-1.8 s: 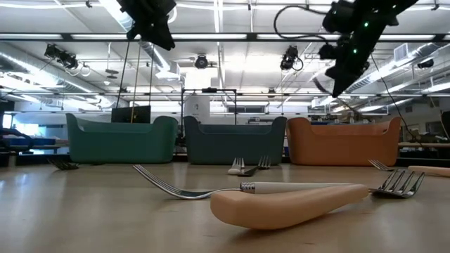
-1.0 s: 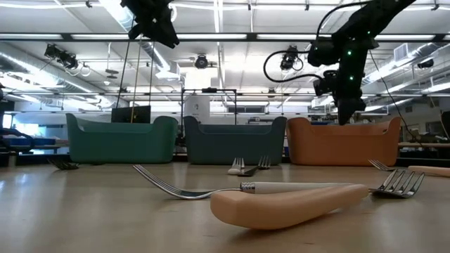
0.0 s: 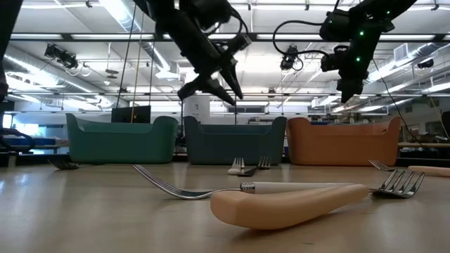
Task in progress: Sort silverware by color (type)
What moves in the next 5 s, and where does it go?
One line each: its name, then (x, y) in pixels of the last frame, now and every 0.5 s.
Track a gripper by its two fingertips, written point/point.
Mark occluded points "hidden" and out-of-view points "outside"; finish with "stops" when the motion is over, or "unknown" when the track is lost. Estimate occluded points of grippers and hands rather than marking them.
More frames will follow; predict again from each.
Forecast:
white-handled fork: (237, 167) (237, 167) (237, 167) (237, 167) (234, 167) (229, 167) (222, 167) (217, 152) (214, 126) hidden hidden
robot's left gripper: (235, 105)/(243, 99) (232, 140)/(241, 135) (228, 148)/(238, 144) (228, 160)/(238, 157) (232, 169)/(242, 165) (215, 182)/(223, 181) (216, 183)/(219, 182) (231, 140)/(231, 140) (227, 121)/(228, 121) (227, 73)/(227, 73) (223, 97)/(223, 97)

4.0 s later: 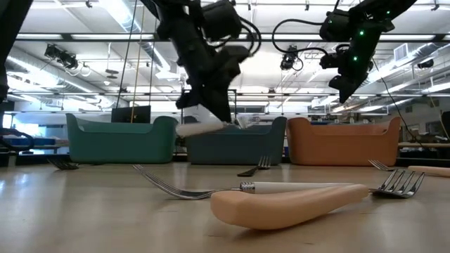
dark metal fork: (256, 168) (256, 168) (256, 168) (256, 168) (256, 168) (256, 168) (256, 168) (256, 168) (256, 168) (259, 167) (269, 167)
robot's left gripper: (227, 121)/(228, 121) (227, 73)/(227, 73) (223, 97)/(223, 97) (219, 107)/(221, 107) (204, 61)/(206, 59) (180, 53)/(182, 50) (176, 56)/(178, 53) stops
robot's right gripper: (341, 102)/(343, 100) (341, 102)/(343, 100) (337, 103)/(339, 101) (336, 103)/(339, 101) (306, 95)/(306, 96) (270, 92)/(267, 94) (259, 131)/(253, 131) (257, 160)/(250, 158) (264, 176)/(258, 173) (270, 180)/(269, 180) (275, 164)/(275, 164)

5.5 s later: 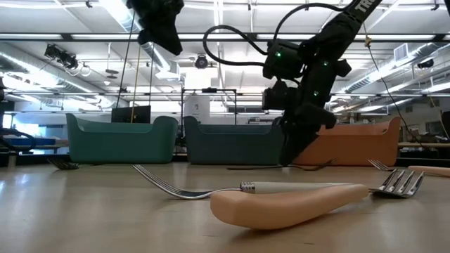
dark metal fork: (282, 166) (285, 166) (288, 166) (300, 114) (324, 102) (338, 117) hidden hidden hidden hidden hidden
robot's left gripper: (179, 55)/(181, 52) (180, 53)/(183, 50) (181, 53)/(183, 50) (181, 53)/(183, 50) (181, 53)/(183, 50) (180, 53)/(183, 50) (170, 59)/(173, 57) (132, 66)/(137, 64) (141, 67)/(148, 62) (210, 66)/(216, 57) (233, 83)/(237, 72)
robot's right gripper: (283, 165)/(282, 165) (289, 168)/(288, 168) (294, 174)/(293, 174) (302, 121)/(301, 121) (329, 97)/(329, 97) (341, 128)/(341, 127) (343, 124)/(344, 123) (327, 95)/(329, 93) (325, 90)/(326, 88) (317, 80)/(319, 80) (309, 64)/(311, 66)

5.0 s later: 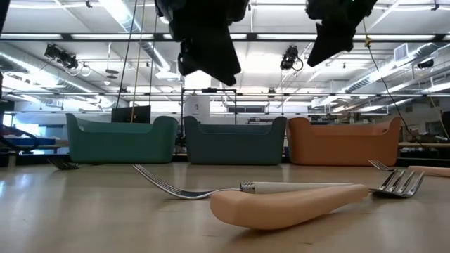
white-handled fork: (246, 187) (247, 186) (249, 184) (251, 183) (251, 182) (231, 180) (233, 180) (237, 179) (238, 179) (241, 179) (245, 181)
robot's left gripper: (233, 83)/(237, 72) (253, 145)/(261, 134) (235, 190)/(242, 187) (222, 216)/(224, 218) (229, 173)/(230, 173) (232, 126)/(234, 123) (221, 171)/(227, 169) (235, 181)/(242, 180) (234, 207)/(237, 209) (230, 167)/(231, 166) (238, 100)/(239, 99)
robot's right gripper: (309, 64)/(311, 66) (310, 53)/(312, 56) stops

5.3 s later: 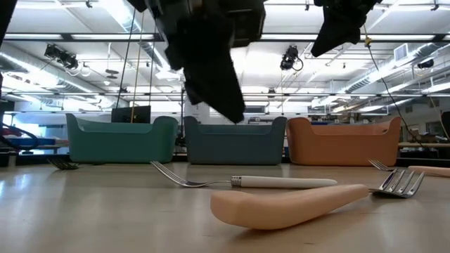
white-handled fork: (245, 181) (245, 181) (247, 181) (249, 168) (249, 136) (239, 103) (228, 97) hidden hidden hidden hidden
robot's left gripper: (238, 122)/(239, 112) (240, 166)/(242, 162) (237, 213)/(241, 216) (243, 213)/(245, 216) (246, 144)/(248, 144) (245, 103)/(247, 102) (231, 94)/(233, 93) (229, 110)/(233, 109) (218, 105)/(225, 102) (150, 85)/(156, 83) (128, 72)/(135, 70)
robot's right gripper: (313, 53)/(315, 56) (312, 55)/(314, 58) (314, 57)/(316, 60) (313, 57)/(315, 59) (314, 57)/(316, 60) (312, 58)/(314, 60) (295, 51)/(298, 52) (293, 54)/(296, 54) (293, 55)/(295, 55) (289, 50)/(292, 52) (287, 47)/(290, 50)

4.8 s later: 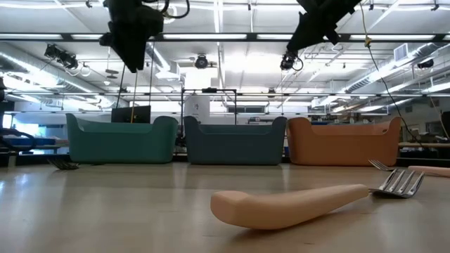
robot's left gripper: (134, 73)/(141, 71) (99, 77)/(105, 75) (20, 32)/(27, 17) outside outside outside outside outside (18, 48)/(20, 45) (126, 69)/(129, 69) (140, 92)/(141, 93)
robot's right gripper: (288, 48)/(291, 50) (287, 47)/(290, 50) (284, 43)/(287, 47) (284, 36)/(287, 40) (286, 25)/(288, 31) (288, 17)/(290, 24) (288, 16)/(290, 23) (288, 16)/(290, 23) (288, 18)/(289, 25) (285, 35)/(287, 39) (287, 49)/(289, 51)

